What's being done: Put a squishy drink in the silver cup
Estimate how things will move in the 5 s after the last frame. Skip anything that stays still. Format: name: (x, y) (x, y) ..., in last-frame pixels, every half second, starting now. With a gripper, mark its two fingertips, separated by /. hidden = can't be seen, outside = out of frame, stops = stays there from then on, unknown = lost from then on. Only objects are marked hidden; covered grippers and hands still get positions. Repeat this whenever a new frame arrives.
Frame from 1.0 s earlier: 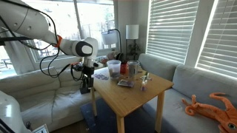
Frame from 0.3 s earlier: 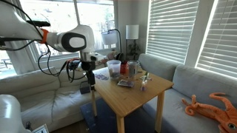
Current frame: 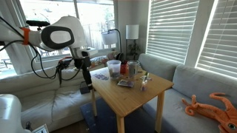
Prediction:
gripper: (92, 89)/(90, 83) (102, 84)/(96, 80) (122, 82)/(109, 77) (122, 81)/(109, 77) (129, 70)/(116, 66) (141, 63)/(127, 61) (144, 64)/(130, 62) (144, 64)/(130, 62) (145, 65)/(130, 63) (147, 75)/(134, 71) (151, 77)/(140, 74)

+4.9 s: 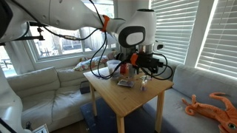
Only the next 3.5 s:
small clear squishy drink bottle with green top: (144, 82) (144, 82) (144, 82) (143, 73) (139, 60) (136, 53) (136, 57) (134, 59)
gripper: (152, 77)/(139, 74) (149, 77)/(143, 76) (148, 76)/(145, 76) (145, 63)/(142, 62) (144, 48)/(141, 48) (137, 47)/(135, 47) (137, 51)/(135, 51) (136, 53)/(134, 53)

